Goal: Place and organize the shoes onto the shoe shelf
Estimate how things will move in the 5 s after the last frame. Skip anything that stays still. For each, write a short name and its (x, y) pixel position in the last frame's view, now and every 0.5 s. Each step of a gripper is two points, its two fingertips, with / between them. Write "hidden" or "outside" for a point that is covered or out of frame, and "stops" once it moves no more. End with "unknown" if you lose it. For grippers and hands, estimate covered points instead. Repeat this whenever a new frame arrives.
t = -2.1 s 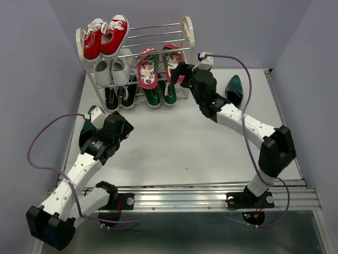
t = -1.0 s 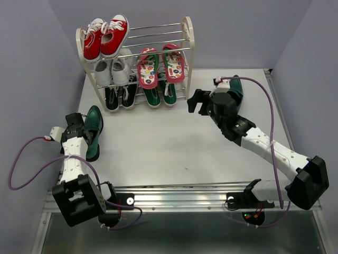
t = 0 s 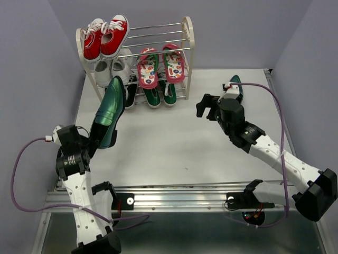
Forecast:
green metallic loafer: (108, 113) (125, 94) (153, 86) (167, 85) (170, 85) (163, 80) (153, 53) (152, 33) (154, 33) (151, 31) (148, 40)
robot's left gripper: (95, 143)/(95, 143) (97, 122)/(97, 122) (142, 119)/(142, 119) (157, 117)/(157, 117) (156, 118)/(157, 116) (154, 117)/(164, 102) (136, 124)/(148, 112) (130, 123)/(143, 111) stops
robot's right gripper: (197, 104)/(215, 105) (172, 110)/(186, 106) (158, 110)/(173, 108) (160, 115)/(175, 117) (167, 114)/(167, 114) (175, 108)/(175, 108) (173, 78)/(173, 78) (165, 61)/(165, 61) (164, 62)/(164, 62) (161, 51)/(165, 52) (157, 35)/(164, 37)

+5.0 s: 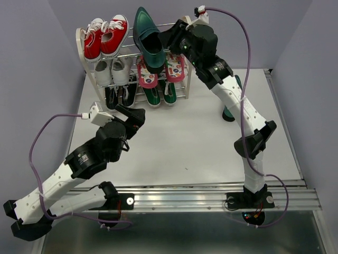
green metallic loafer: (148, 40) (149, 41) (149, 41) (149, 40) (148, 37) (147, 33) stops
green metallic loafer: (233, 98) (233, 98) (233, 98) (233, 98) (233, 98) (233, 98) (233, 98) (233, 98) (233, 98) (232, 98) (227, 77)
robot's left gripper: (131, 122)/(143, 110) (133, 118)/(147, 107) (148, 94)/(165, 86) (156, 79)/(172, 73) (150, 60)/(163, 54) (149, 58)/(161, 51) (142, 69)/(158, 62) (140, 91)/(156, 86) (132, 108)/(148, 102) stops
robot's right gripper: (157, 35)/(164, 37) (151, 33)/(168, 36) (193, 31)/(215, 35) (216, 58)/(238, 64) (220, 61)/(241, 67) (219, 67)/(239, 72) (218, 81)/(238, 85) (228, 98)/(246, 104) (226, 106)/(242, 112) (234, 108)/(235, 108) (244, 88)/(246, 88)

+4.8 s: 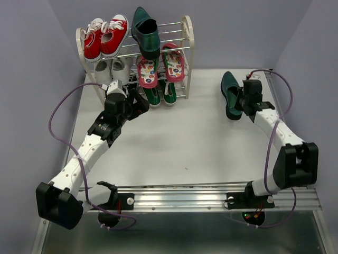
green metallic loafer: (232, 96) (220, 50) (186, 29) (174, 27) (174, 26) (174, 31) stops
robot's left gripper: (133, 109)/(148, 102) (133, 110)/(148, 103) (130, 112)/(145, 105) (126, 113)/(141, 106) (126, 116)/(141, 108) (124, 118)/(139, 110) (121, 119)/(136, 110) (120, 121)/(135, 112) (117, 126)/(133, 116) (114, 133)/(129, 123) (118, 136)/(133, 126)
robot's right gripper: (237, 103)/(239, 103) (245, 68)/(247, 68) (194, 38)/(196, 37) (186, 39)/(188, 39) (182, 37)/(184, 37) (177, 29)/(188, 30) (171, 26)/(192, 28) (177, 35)/(198, 32) (204, 81)/(225, 81) (203, 119)/(222, 120) (195, 120)/(212, 120)

